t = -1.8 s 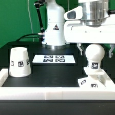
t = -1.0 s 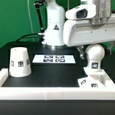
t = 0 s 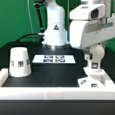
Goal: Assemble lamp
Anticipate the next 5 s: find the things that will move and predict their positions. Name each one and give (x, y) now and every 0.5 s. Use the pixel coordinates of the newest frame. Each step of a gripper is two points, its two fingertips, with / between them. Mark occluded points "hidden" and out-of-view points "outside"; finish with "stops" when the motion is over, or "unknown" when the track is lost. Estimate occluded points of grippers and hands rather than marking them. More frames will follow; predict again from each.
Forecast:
white lamp bulb: (95, 57) (94, 57) (94, 57) (94, 57) (94, 57) (92, 57) (90, 57) (89, 57) stops
white lamp base: (92, 81) (92, 81) (93, 81) (93, 81) (91, 80) (89, 80) (88, 80) (87, 81) stops
gripper: (90, 59)/(100, 54) (88, 58)/(102, 55) (85, 57)/(104, 56) (85, 56)/(103, 57) (89, 54)/(102, 58) (92, 53)/(100, 58) (92, 53)/(106, 57) (92, 53)/(106, 57) (85, 53)/(104, 56) (75, 54)/(94, 56) (65, 53)/(85, 53)

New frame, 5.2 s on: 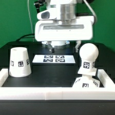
white lamp shade: (20, 63) (20, 63) (20, 63) (20, 63) (20, 63) (20, 63) (20, 62) (24, 60) (35, 53) (45, 46) (54, 40)
gripper: (55, 53)/(74, 52) (38, 52)/(57, 51) (30, 50)/(48, 49) (20, 48)/(39, 47) (19, 49)/(37, 49) (19, 54)/(37, 54) (27, 55)/(30, 55) (28, 55)/(29, 55) (44, 45)/(45, 45) (53, 37)/(54, 37) (61, 32)/(63, 32)

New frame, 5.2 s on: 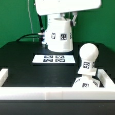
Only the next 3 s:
white lamp shade: (61, 36) (84, 28) (91, 30) (88, 42) (85, 54) (79, 58) (77, 59)
white lamp base: (87, 81) (87, 81) (86, 80) (85, 80) (84, 79) (78, 80) (76, 80)
gripper: (70, 26)/(71, 25) (94, 13)/(96, 13) (103, 24)/(105, 24) (99, 38)/(100, 38) (96, 44)/(98, 44) (84, 42)/(98, 42) (79, 39)/(102, 38)

